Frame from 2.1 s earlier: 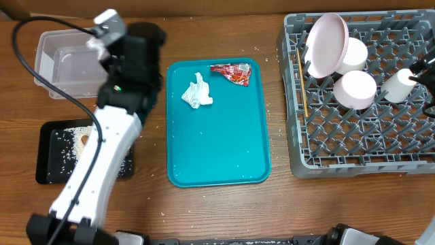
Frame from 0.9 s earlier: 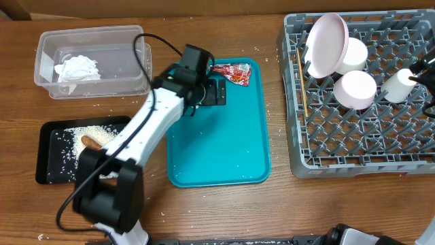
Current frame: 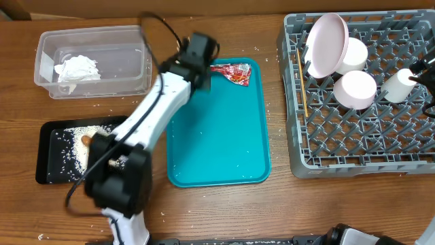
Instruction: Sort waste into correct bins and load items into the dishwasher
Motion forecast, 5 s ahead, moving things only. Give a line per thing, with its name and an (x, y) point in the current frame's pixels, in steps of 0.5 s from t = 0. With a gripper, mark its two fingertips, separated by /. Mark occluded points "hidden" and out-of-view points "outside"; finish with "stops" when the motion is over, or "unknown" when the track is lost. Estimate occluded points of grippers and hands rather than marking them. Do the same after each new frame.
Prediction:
small crumpled white napkin: hidden (97, 22) (99, 39) (102, 55) (105, 71) (105, 71) (105, 71) (105, 71) hidden hidden hidden
red foil wrapper: (233, 73) (233, 73) (233, 73) (233, 73) (233, 73) hidden hidden hidden hidden hidden (133, 63)
robot's left gripper: (189, 74)/(189, 74) (99, 30)/(107, 26) (109, 54)/(141, 42) (215, 38)/(248, 43) (216, 56)/(243, 66) (218, 76)/(238, 85) (223, 91)/(223, 91) (149, 8)/(151, 8) (96, 40)/(120, 33) (117, 69)/(153, 62) (123, 139)/(160, 131)

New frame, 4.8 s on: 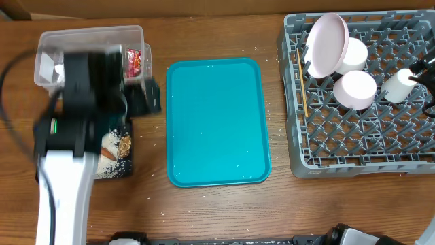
robot's left gripper: (121, 99)/(159, 92) (120, 159)/(157, 152) (122, 169)/(159, 162) (134, 150)/(170, 155) (129, 141)/(166, 146) (125, 143)/(161, 146) stops
robot's right gripper: (420, 62)/outside (420, 63)/outside (420, 63)/outside (420, 63)/outside (420, 63)/outside (420, 63)/outside (420, 63)/outside (420, 63)/outside (420, 63)/outside (429, 65)/outside (374, 70)/(405, 92)

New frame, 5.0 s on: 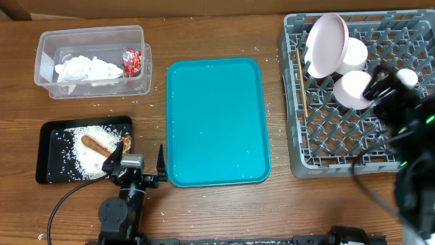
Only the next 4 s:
robot's right gripper: (374, 70)/(405, 92) (327, 109)/(354, 117) (320, 127)/(346, 132) (317, 136)/(348, 137) (316, 137)/(352, 136) (319, 137)/(355, 136) stops

